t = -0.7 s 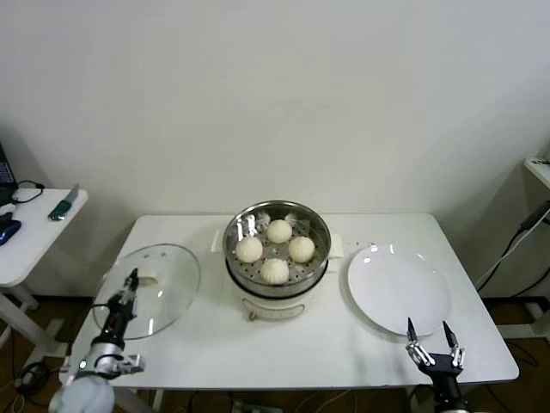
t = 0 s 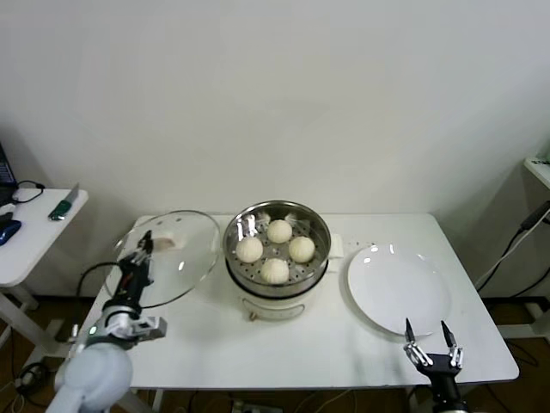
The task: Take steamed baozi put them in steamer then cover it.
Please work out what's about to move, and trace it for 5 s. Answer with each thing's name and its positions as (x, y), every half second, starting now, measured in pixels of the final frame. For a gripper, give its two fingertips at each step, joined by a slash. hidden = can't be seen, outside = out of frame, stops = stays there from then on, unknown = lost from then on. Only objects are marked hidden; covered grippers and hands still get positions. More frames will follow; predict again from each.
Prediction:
glass lid with white handle: (162, 259) (209, 248) (244, 242) (260, 242) (277, 242) (281, 242) (277, 243) stops
robot's left gripper: (146, 248)/(148, 250) (192, 238)/(193, 240) (242, 224)/(243, 226) (279, 225)/(280, 228) (279, 228)/(279, 230) (270, 228)/(271, 230) (270, 230)/(270, 232) (270, 232)/(271, 234) (271, 226)/(273, 237) (262, 220)/(269, 244) (233, 221)/(256, 246)
robot's right gripper: (432, 334)/(398, 332) (430, 335)/(397, 333) (437, 338)/(403, 335) (440, 339)/(406, 336) (444, 339)/(409, 335) (444, 339)/(410, 335) (445, 339)/(411, 335) (445, 339)/(411, 335) (444, 338)/(410, 335) (436, 337)/(402, 335) (430, 337)/(396, 335)

